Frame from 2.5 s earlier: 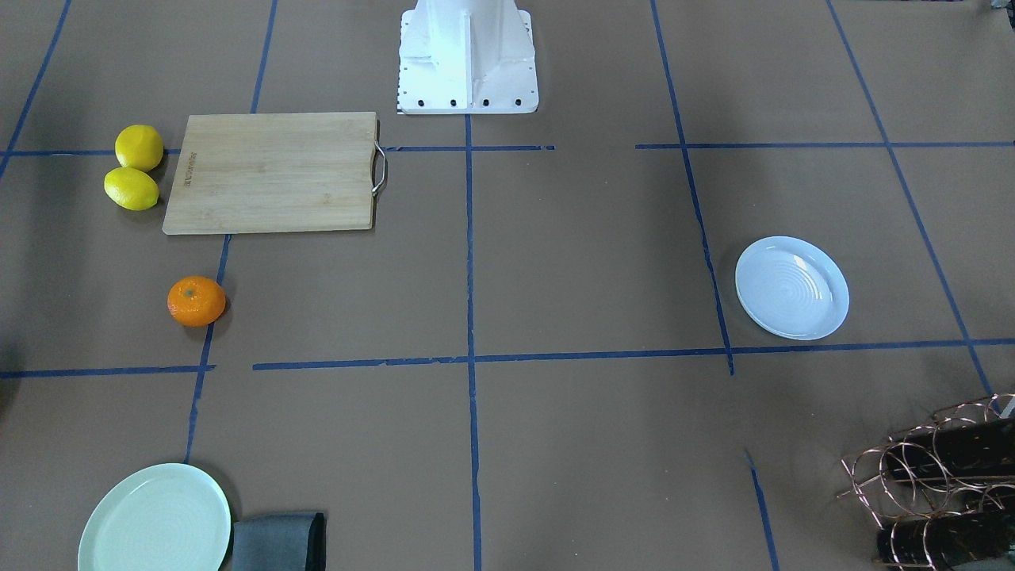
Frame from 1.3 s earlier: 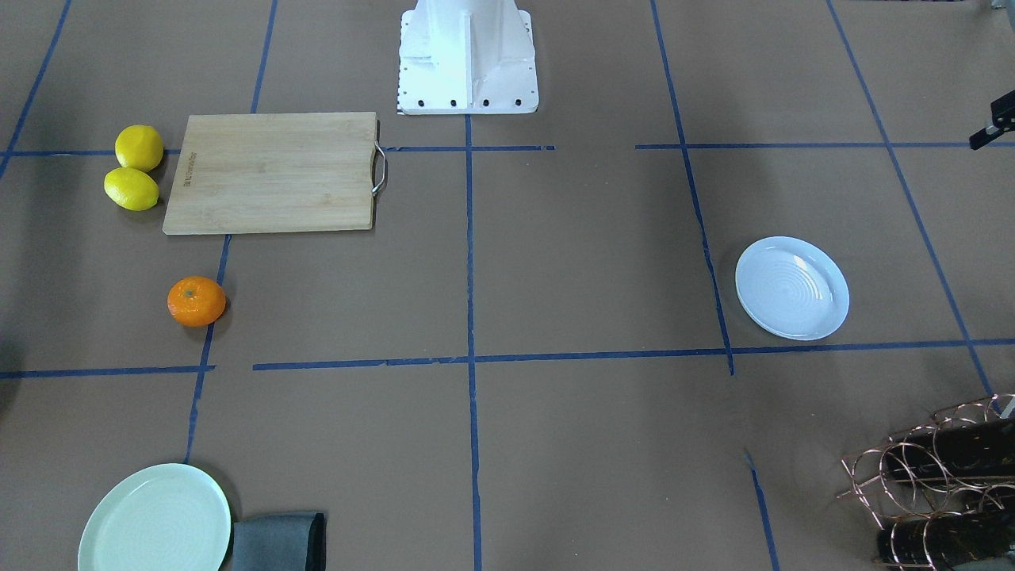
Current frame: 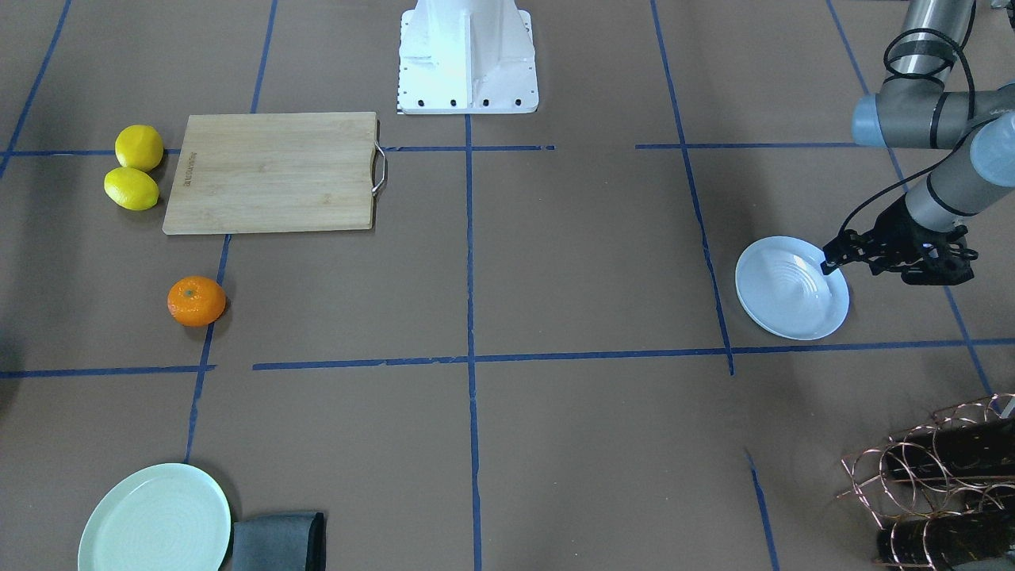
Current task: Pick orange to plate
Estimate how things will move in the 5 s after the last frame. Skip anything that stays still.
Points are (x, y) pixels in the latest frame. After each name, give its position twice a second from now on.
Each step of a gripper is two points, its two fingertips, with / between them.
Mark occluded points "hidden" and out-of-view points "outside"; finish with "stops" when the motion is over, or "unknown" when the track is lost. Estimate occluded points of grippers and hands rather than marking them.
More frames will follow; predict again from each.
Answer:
pale blue plate: (791, 287) (788, 281) (785, 275) (725, 269) (555, 244) (507, 245) (483, 251) (465, 256) stops
robot's left gripper: (870, 271)/(824, 270) (856, 273)/(816, 272) (831, 274)/(826, 274) (787, 265)/(785, 265) (601, 239)/(600, 239) (526, 223)/(524, 223) (517, 243)/(515, 243) (516, 246)/(514, 246) (530, 238)/(496, 240) (530, 228)/(488, 230) (531, 227)/(487, 229)
robot's right gripper: outside outside outside outside outside outside outside outside (54, 223)/outside (182, 266)/(122, 272) (210, 286)/(150, 291)

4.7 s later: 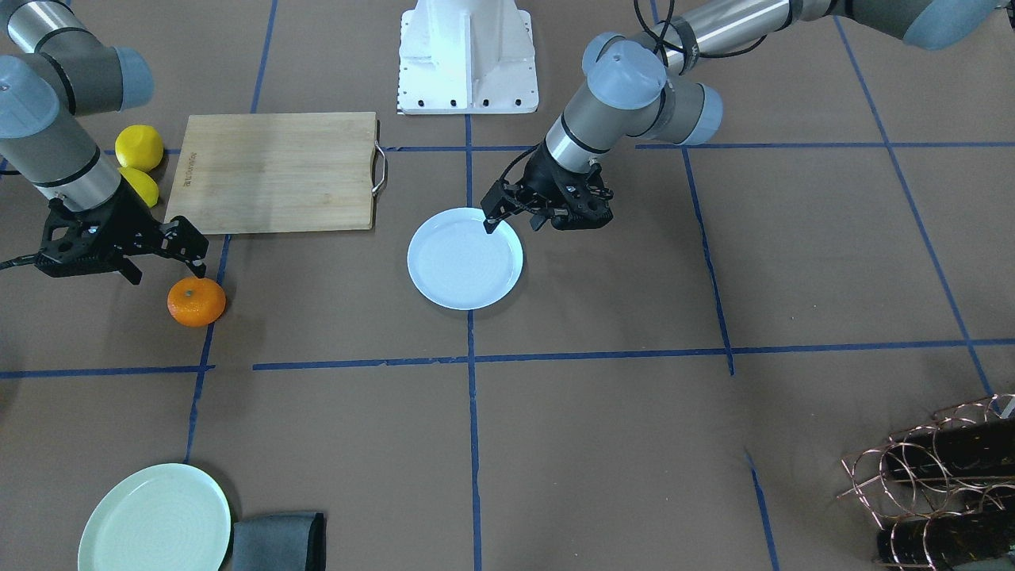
orange: (197, 301) (197, 301) (197, 301) (258, 285) (323, 266) (394, 252) (461, 241) stops
robot's left gripper: (530, 228)/(488, 229) (530, 227)/(487, 229) (542, 217)/(499, 218) (583, 212)/(540, 210) (688, 227)/(643, 216) (786, 235)/(737, 218) (806, 230)/(755, 212) (806, 230)/(755, 212) (806, 230)/(755, 212) (809, 229)/(758, 211) (846, 230)/(794, 208)
robot's right gripper: (201, 276)/(141, 282) (213, 292)/(153, 296) (225, 302)/(165, 305) (227, 306)/(175, 308) (311, 285)/(266, 285) (449, 247)/(407, 246) (487, 251)/(445, 249) (485, 254)/(443, 252) (482, 256)/(438, 252) (479, 238)/(426, 235) (411, 209)/(356, 207)

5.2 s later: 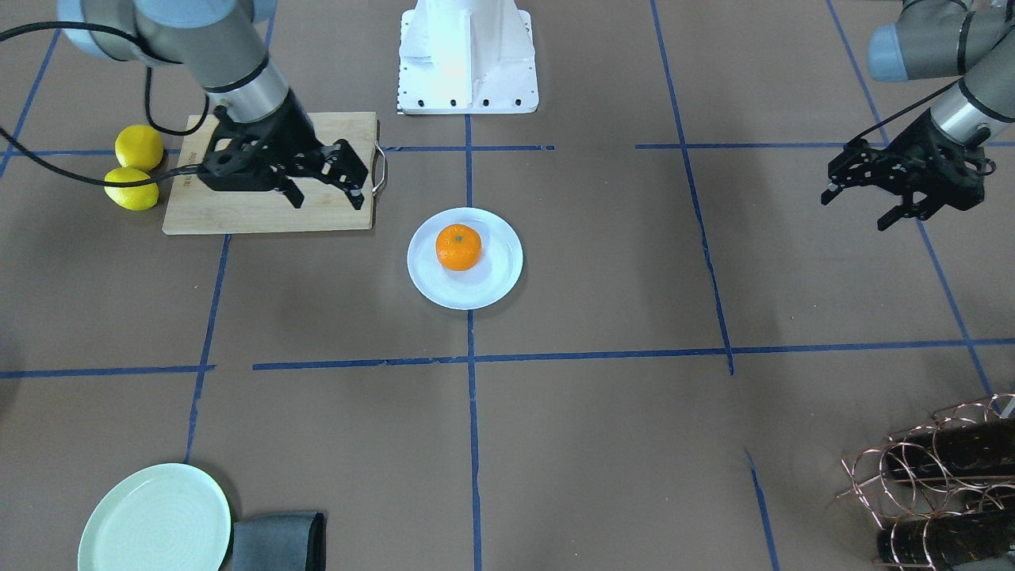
robot's left gripper: (877, 227)/(825, 203) (988, 216)/(931, 191) outside/(1007, 180) outside outside outside outside outside outside outside outside
robot's right gripper: (358, 209)/(302, 208) (158, 222)/(93, 227) outside outside outside outside stops

